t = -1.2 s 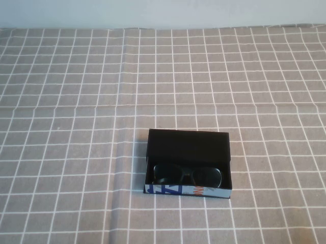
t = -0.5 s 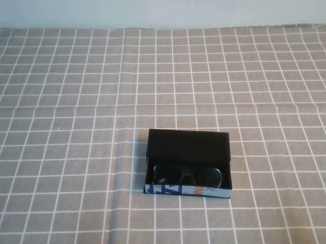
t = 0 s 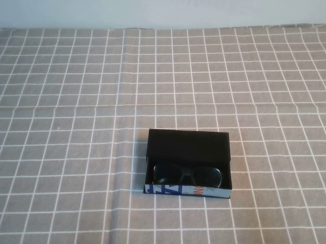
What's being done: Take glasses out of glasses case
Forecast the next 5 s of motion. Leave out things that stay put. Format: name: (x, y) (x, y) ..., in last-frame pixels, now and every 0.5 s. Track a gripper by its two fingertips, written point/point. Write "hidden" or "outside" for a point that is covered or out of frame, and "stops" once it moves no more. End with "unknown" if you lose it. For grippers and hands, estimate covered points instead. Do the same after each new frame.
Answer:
black glasses: (187, 176) (187, 176) (187, 176) (188, 176) (188, 178) (189, 180) (189, 181) (189, 176) (189, 171) stops
robot's right gripper: outside outside (282, 99)/(282, 99) (204, 149)/(205, 146) (196, 184)/(198, 165) (187, 182)/(189, 165) (183, 180)/(186, 165) (187, 166)/(188, 162) (226, 129)/(226, 129) (186, 166)/(193, 152) (188, 172)/(194, 157)

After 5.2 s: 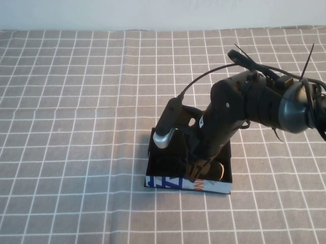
black glasses: (190, 169) (189, 170) (189, 169) (195, 142) (282, 155) (287, 172) (280, 176) (275, 178) stops
robot's right gripper: (187, 169)/(193, 155) (185, 176)/(191, 164) (186, 175)/(188, 171) (184, 145)/(186, 141) (280, 140)/(286, 140) (286, 167)/(291, 167) (268, 172)/(280, 171) (300, 114)/(316, 113) outside outside outside

